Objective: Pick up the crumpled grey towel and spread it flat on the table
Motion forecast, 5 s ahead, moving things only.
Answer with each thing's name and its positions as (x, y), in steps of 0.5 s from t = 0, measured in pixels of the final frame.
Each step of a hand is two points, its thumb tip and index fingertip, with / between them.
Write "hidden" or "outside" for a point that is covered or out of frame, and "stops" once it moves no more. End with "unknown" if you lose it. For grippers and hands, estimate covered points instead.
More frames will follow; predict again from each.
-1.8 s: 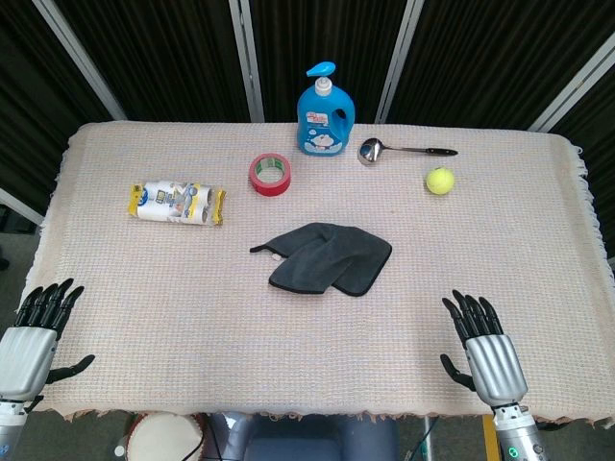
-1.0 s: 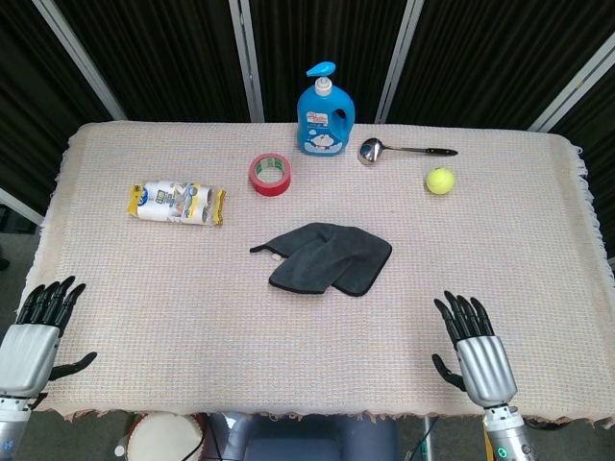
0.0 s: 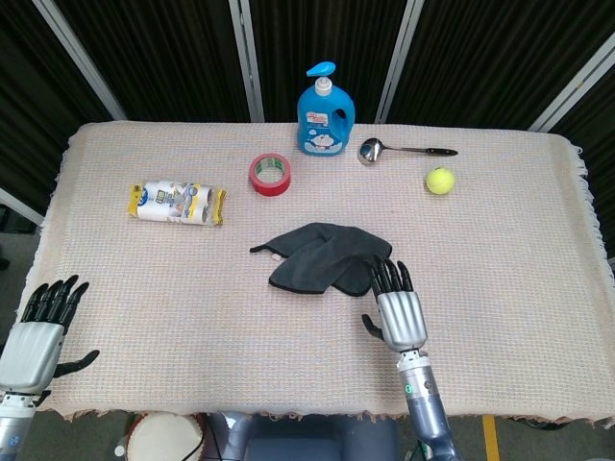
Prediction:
right robot hand: (364, 315)/(366, 263) (355, 310)/(357, 261) (351, 303)/(353, 255) (350, 294)/(352, 246) (354, 293)/(354, 247) (362, 290)/(367, 254) (364, 287)/(369, 258) (365, 282)/(370, 258) (364, 281)/(368, 260) (360, 277)/(363, 259) (355, 263)/(358, 244)

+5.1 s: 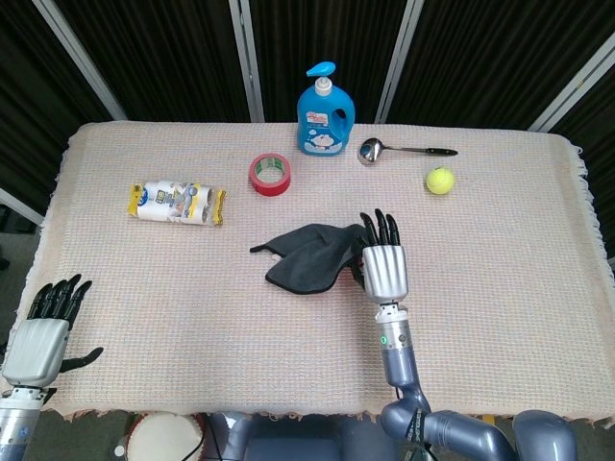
grey and red towel: (322, 255) (321, 248) (318, 243) (315, 241) (314, 241) (313, 241) (314, 241) (315, 240) (316, 240) (315, 239) (316, 231)
left robot hand: (102, 349)/(90, 281) (120, 337)/(109, 270) (155, 316)/(144, 258) (201, 293)/(191, 247) (233, 281)/(225, 250) (257, 282)/(250, 260) (264, 280)/(257, 259) (275, 275)/(269, 258) (277, 275)/(273, 263) (271, 269)/(268, 260) (252, 242)/(249, 231)
right robot hand: (354, 259)/(357, 240) (351, 224)/(353, 208) (346, 203)/(348, 187) (339, 198)/(340, 182) (336, 198)/(336, 182) (334, 199)/(334, 183) (336, 200)/(336, 184) (340, 198)/(341, 182) (343, 198)/(344, 182) (350, 198)/(351, 182) (364, 201)/(366, 184)

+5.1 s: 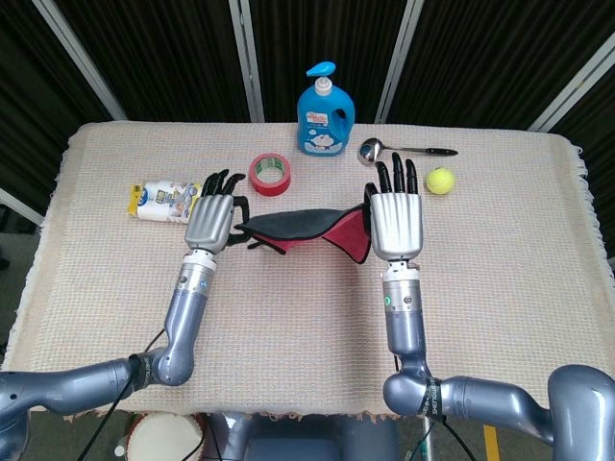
grey and red towel: (316, 230) (317, 218) (318, 200) (324, 186) (331, 220) (321, 249) (323, 265) (323, 276) (322, 288) (324, 307) (326, 310)
left robot hand: (248, 235)/(245, 223) (251, 210)/(248, 198) (264, 189)/(261, 176) (285, 181)/(282, 168) (283, 239)/(277, 229) (255, 277)/(249, 270) (255, 292)/(244, 287) (253, 308)/(243, 305) (248, 317)/(236, 316) (250, 326)/(237, 328) (250, 334)/(242, 329)
right robot hand: (367, 202)/(370, 184) (374, 190)/(379, 171) (377, 167)/(381, 148) (373, 154)/(378, 134) (388, 212)/(393, 194) (401, 257)/(404, 239) (409, 278)/(413, 260) (406, 295)/(409, 277) (401, 314)/(402, 293) (398, 335)/(396, 310) (397, 347)/(392, 314)

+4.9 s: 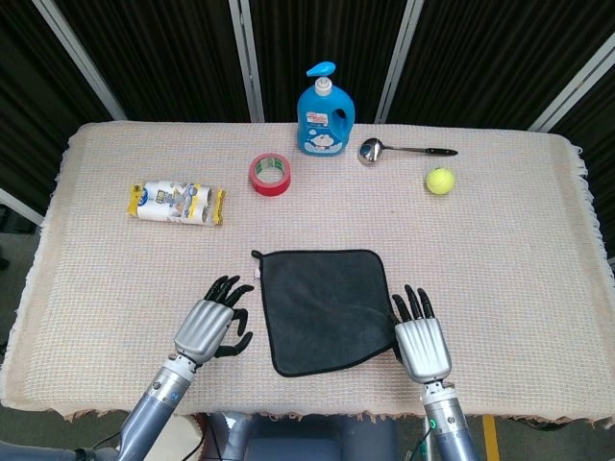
left robot hand: (251, 333)/(239, 334) (249, 339)/(255, 309) (243, 346)/(251, 289) (243, 356)/(258, 303) (259, 371)/(285, 336) (269, 385)/(299, 360) (267, 391)/(295, 367) (256, 397)/(284, 373) (248, 400)/(278, 376) (242, 404)/(273, 380) (240, 406)/(271, 380)
right robot hand: (396, 346)/(393, 317) (402, 350)/(390, 302) (411, 342)/(399, 297) (421, 337)/(414, 289) (428, 334)/(426, 286) (431, 333)/(433, 284) stops

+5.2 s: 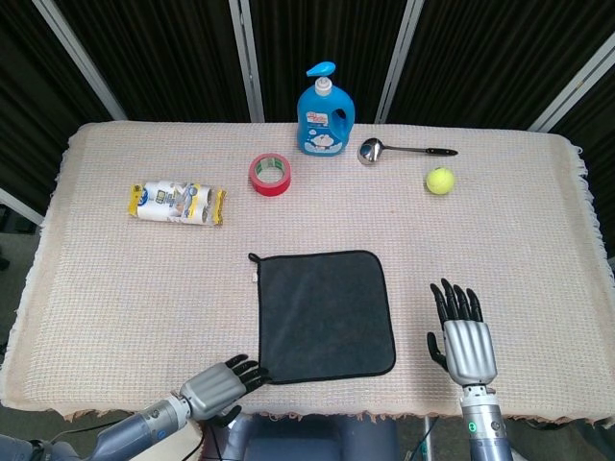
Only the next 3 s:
left robot hand: (240, 407)/(270, 378) (251, 408)/(283, 351) (247, 348)/(272, 308) (252, 324)/(274, 287) (245, 316)/(265, 281) (237, 315)/(253, 272) (234, 317)/(244, 261)

